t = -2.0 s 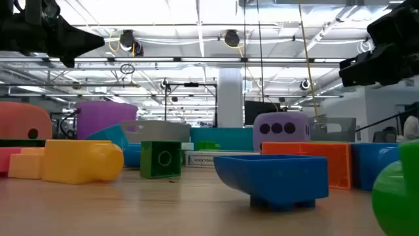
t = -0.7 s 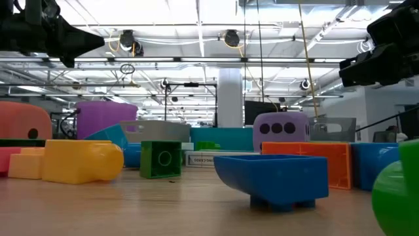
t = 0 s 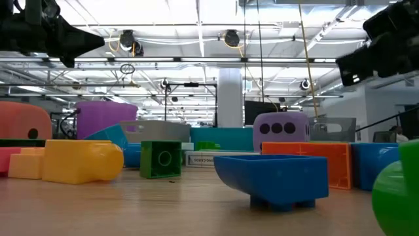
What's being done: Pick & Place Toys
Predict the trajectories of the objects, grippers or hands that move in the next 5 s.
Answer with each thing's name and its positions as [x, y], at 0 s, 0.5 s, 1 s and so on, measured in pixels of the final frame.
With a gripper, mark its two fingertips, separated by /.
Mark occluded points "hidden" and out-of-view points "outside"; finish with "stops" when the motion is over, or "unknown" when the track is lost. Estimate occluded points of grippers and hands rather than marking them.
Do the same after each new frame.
robot's left gripper: [105, 43]/[105, 41] [105, 43]/[105, 41] [103, 24]/[102, 21] outside [108, 14]/[103, 7] [129, 6]/outside [143, 13]/outside [147, 20]/[142, 7] [148, 26]/[144, 11] [147, 34]/[142, 13] [144, 30]/[134, 4]
robot's right gripper: [339, 55]/[339, 55] [330, 9]/[330, 9] [301, 22]/[301, 22] [258, 0]/[258, 0] outside [231, 21]/[231, 21] [243, 59]/[243, 60] [268, 68]/[260, 74] [281, 73]/[256, 73] [290, 100]/[253, 90] [307, 109]/[267, 103]

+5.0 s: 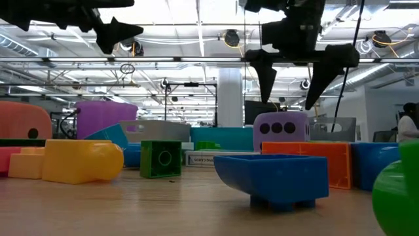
purple foam die: [281, 138] [281, 138] [273, 137] [255, 137] [243, 138] [240, 138] [251, 123] [266, 105] [280, 87] [294, 109] [299, 120]
robot's left gripper: [144, 30]/[134, 4] [150, 52]/[144, 31] [152, 63]/[148, 45] [152, 63]/[148, 45] [153, 65]/[151, 48] [152, 65]/[152, 50] stops
robot's right gripper: [307, 109]/[267, 103] [321, 129]/[278, 114] [300, 150]/[266, 126] [277, 154]/[253, 128] [263, 148]/[249, 128] [258, 141]/[247, 124] [254, 124]/[245, 108] [256, 87]/[252, 74] [290, 84]/[287, 73] [304, 105]/[302, 97] [304, 113]/[302, 105]

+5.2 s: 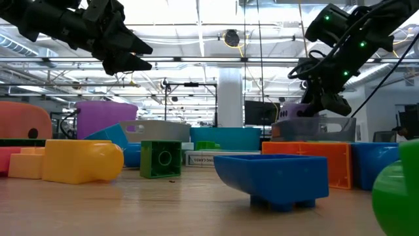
purple foam die: [299, 121] [299, 123] [300, 126] [301, 131] [302, 136] [302, 136] [302, 136] hidden hidden hidden hidden
robot's right gripper: [305, 113]/[302, 105] [304, 115]/[301, 107] [305, 117]/[303, 110] [306, 118]/[303, 109] [305, 117]/[301, 107] [310, 116]/[306, 112] [315, 121]/[315, 121] [319, 129]/[319, 129] [314, 125]/[314, 125] [316, 127]/[315, 125] [318, 129]/[315, 124]

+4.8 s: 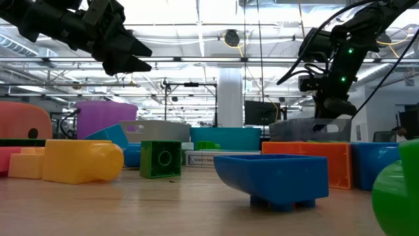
light blue toy block: [107, 144] [107, 144] [107, 144] [107, 144] [107, 144] [107, 144] [107, 144] [107, 144] [104, 144] [93, 139] [98, 110]
robot's left gripper: [152, 68]/[152, 54] [152, 68]/[152, 54] [152, 68]/[153, 54] [155, 61]/[157, 47] [155, 47]/[155, 32] [140, 44]/[133, 26] [132, 101]/[117, 89] [127, 135]/[112, 120] [117, 144]/[102, 131] [105, 138]/[100, 133] [106, 120]/[105, 117]
robot's right gripper: [317, 128]/[316, 124] [318, 130]/[316, 123] [315, 125]/[311, 120] [299, 80]/[302, 75] [271, 57]/[271, 62] [252, 70]/[249, 73] [247, 77]/[245, 81] [251, 87]/[248, 89] [260, 100]/[256, 101] [262, 103]/[258, 104] [262, 103]/[258, 104]

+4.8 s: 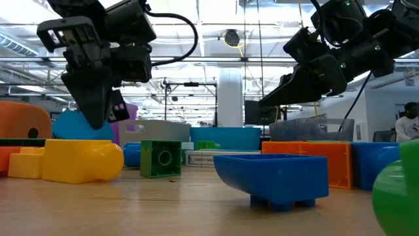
light blue toy block: [83, 131] [122, 78] [147, 64] [162, 65] [160, 93] [158, 111] hidden hidden hidden hidden hidden
robot's left gripper: [98, 130]/[98, 129] [137, 66]/[136, 64] [173, 35]/[172, 34] [170, 62]/[170, 62] [170, 95]/[170, 95] [165, 114]/[165, 113] [166, 118]/[166, 117] [165, 118]/[167, 117] [168, 106]/[171, 105] [141, 119]/[143, 120] [120, 122]/[123, 124]
robot's right gripper: [262, 103]/[258, 104] [258, 94]/[255, 95] stops

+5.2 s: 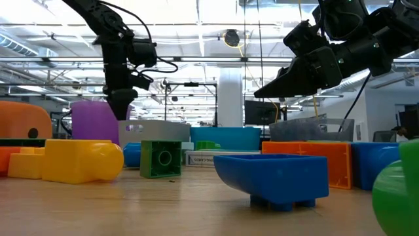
robot's left gripper: [121, 122]/[123, 124] [139, 119]/[140, 121] [151, 123]/[152, 125] [176, 121]/[178, 122] [175, 119]/[177, 120] [177, 112]/[178, 112] [159, 68]/[157, 62] [171, 38]/[168, 29] [179, 42]/[177, 34] [189, 56]/[187, 48] [190, 54]/[188, 46]
robot's right gripper: [257, 93]/[254, 94] [257, 93]/[254, 94] [257, 93]/[254, 94] [257, 93]/[254, 94] [257, 93]/[254, 94] [257, 93]/[254, 94] [257, 90]/[254, 92] [253, 55]/[248, 66] [290, 95]/[289, 113] [296, 112]/[301, 132] [285, 127]/[292, 148]

